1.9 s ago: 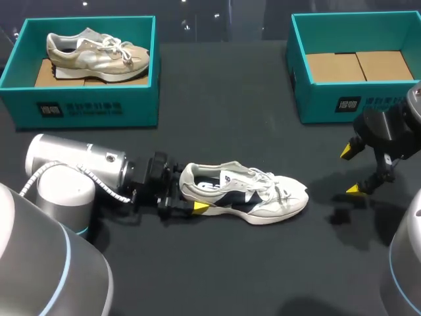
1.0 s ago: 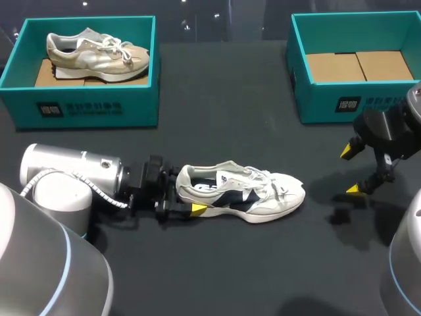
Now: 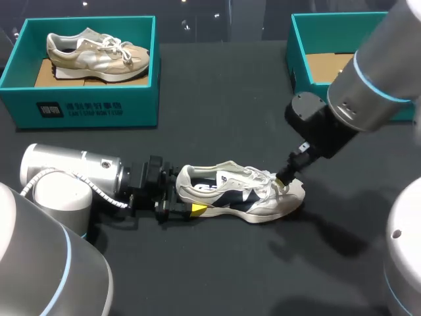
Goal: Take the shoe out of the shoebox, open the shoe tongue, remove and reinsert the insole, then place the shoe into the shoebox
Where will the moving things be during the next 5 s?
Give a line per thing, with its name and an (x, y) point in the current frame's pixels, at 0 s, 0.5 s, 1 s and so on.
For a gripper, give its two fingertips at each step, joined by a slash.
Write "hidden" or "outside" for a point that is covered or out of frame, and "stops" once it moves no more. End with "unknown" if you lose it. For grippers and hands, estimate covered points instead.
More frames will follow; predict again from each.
robot's right gripper: (278, 186)/(302, 165) (263, 183)/(294, 166) (225, 182)/(261, 171) (216, 182)/(254, 172) (205, 181)/(242, 174) (207, 182)/(243, 173) (213, 181)/(247, 172) (217, 187)/(250, 176) (229, 182)/(262, 171) (243, 175)/(253, 173) (252, 173)/(253, 172)

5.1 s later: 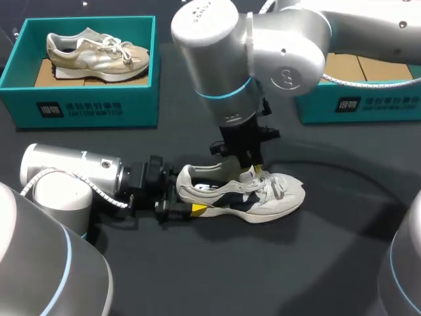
robot's right gripper: (253, 173)/(254, 172) (277, 172)/(278, 172) (288, 176)/(293, 175) (280, 174)/(312, 169) (252, 156)/(285, 136) (226, 159)/(231, 151) (220, 167)/(220, 167) (224, 172)/(224, 172) (222, 173)/(222, 173) (225, 178)/(225, 178) (215, 181)/(215, 181)

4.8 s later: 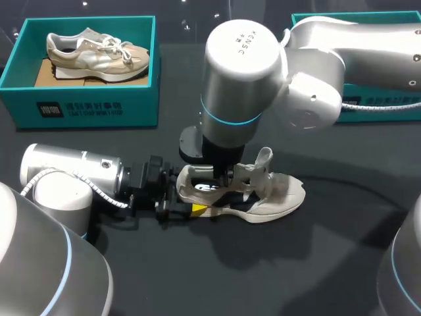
black insole with white logo: (239, 197) (239, 197) (239, 197) (239, 197) (239, 197) (239, 197) (240, 196) (242, 193) (242, 190) (241, 187) (232, 185)
robot's right gripper: (217, 179)/(217, 179) (217, 184)/(217, 184) (231, 183)/(231, 183) (239, 192)/(240, 182) (239, 202)/(240, 189) (242, 195)/(242, 194) (243, 194)/(243, 193) (246, 187)/(246, 186) (247, 181)/(247, 180) (251, 179)/(250, 178) (239, 178)/(238, 178)

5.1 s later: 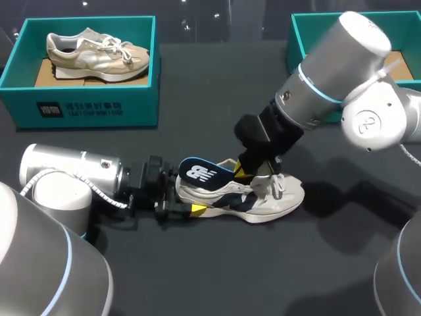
black insole with white logo: (230, 185) (227, 184) (224, 182) (224, 182) (224, 182) (224, 182) (224, 182) (217, 177) (207, 171) (202, 161) (207, 136)
robot's right gripper: (237, 179)/(237, 178) (230, 177)/(228, 172) (225, 179)/(222, 169) (213, 173)/(211, 162) (207, 173)/(205, 164) (207, 179)/(204, 173) (207, 184)/(206, 180) (201, 179)/(200, 178) (196, 177)/(195, 176) (189, 155)/(188, 154) (187, 114)/(187, 114)

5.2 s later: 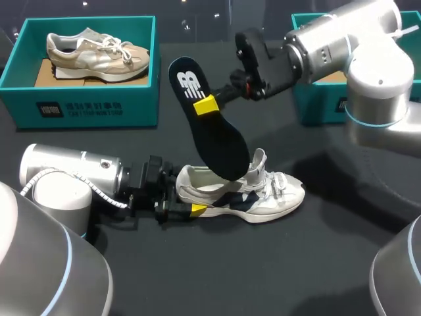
black insole with white logo: (211, 122) (230, 107) (249, 113) (282, 130) (291, 137) (298, 146) (305, 155) stops
robot's left gripper: (206, 182)/(205, 208) (206, 182)/(205, 208) (206, 182)/(205, 208) (206, 182)/(205, 208) (206, 182)/(205, 208) (206, 182)/(205, 208) (206, 184)/(205, 210) (195, 186)/(193, 216) (193, 184)/(191, 214) (186, 181)/(190, 206) (187, 174)/(191, 200)
robot's right gripper: (195, 112)/(194, 111) (215, 89)/(214, 89) (236, 93)/(235, 93) (269, 109)/(268, 108) (281, 117)/(280, 117) (293, 133)/(292, 132) stops

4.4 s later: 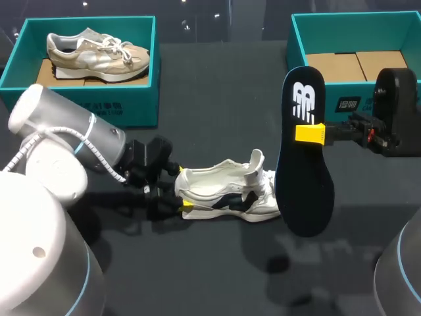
white and navy sneaker: (237, 192) (237, 191) (237, 191) (237, 191) (237, 191) (237, 191) (237, 191) (236, 190) (234, 187) (233, 184) (229, 183)
robot's left gripper: (187, 182)/(190, 207) (187, 177)/(190, 202) (190, 169)/(192, 192) (195, 168)/(194, 194) (196, 163)/(194, 190) (217, 148)/(213, 176) (228, 163)/(225, 186) (229, 178)/(228, 184) (231, 178)/(231, 179) (228, 171)/(228, 172) (227, 165)/(227, 166)

